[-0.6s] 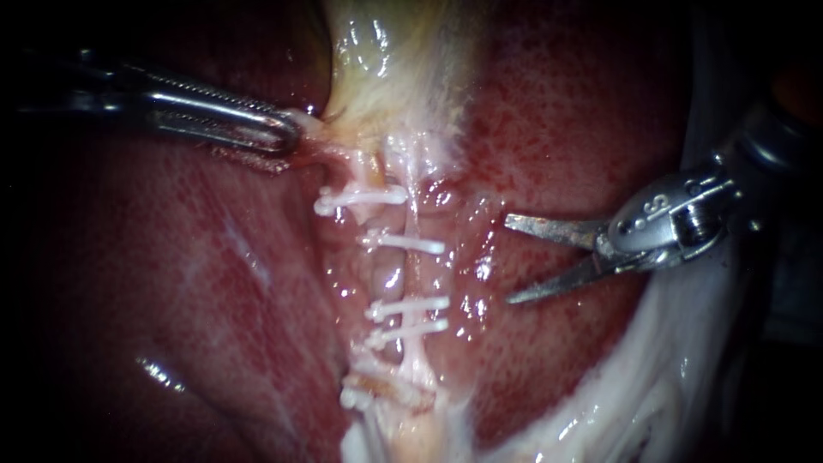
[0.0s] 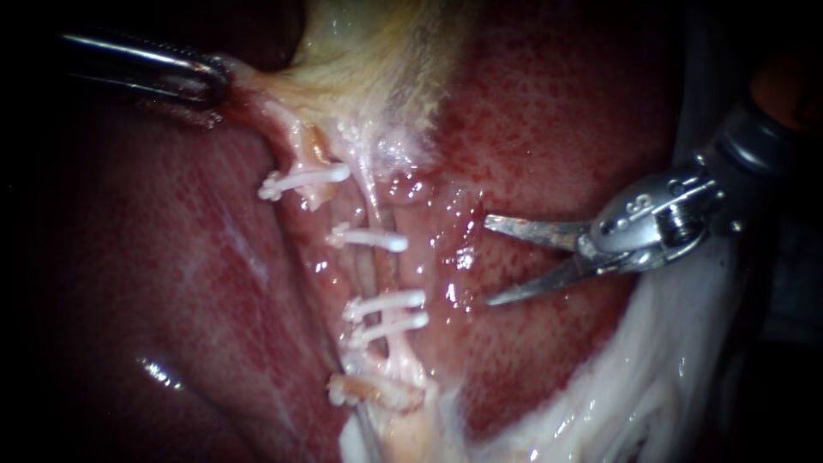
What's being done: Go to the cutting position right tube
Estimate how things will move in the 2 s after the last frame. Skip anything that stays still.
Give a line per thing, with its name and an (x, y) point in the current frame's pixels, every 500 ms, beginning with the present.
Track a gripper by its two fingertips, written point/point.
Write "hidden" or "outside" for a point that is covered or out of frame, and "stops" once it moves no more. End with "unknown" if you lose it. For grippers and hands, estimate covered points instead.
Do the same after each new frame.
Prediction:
thin pink tube with white clips: (385, 265) (385, 265) (385, 265) (373, 269) (362, 273)
right gripper: (486, 221)/(487, 302) (404, 235)/(397, 302) (385, 251)/(359, 302) (338, 265)/(331, 313) (292, 279)/(303, 324)

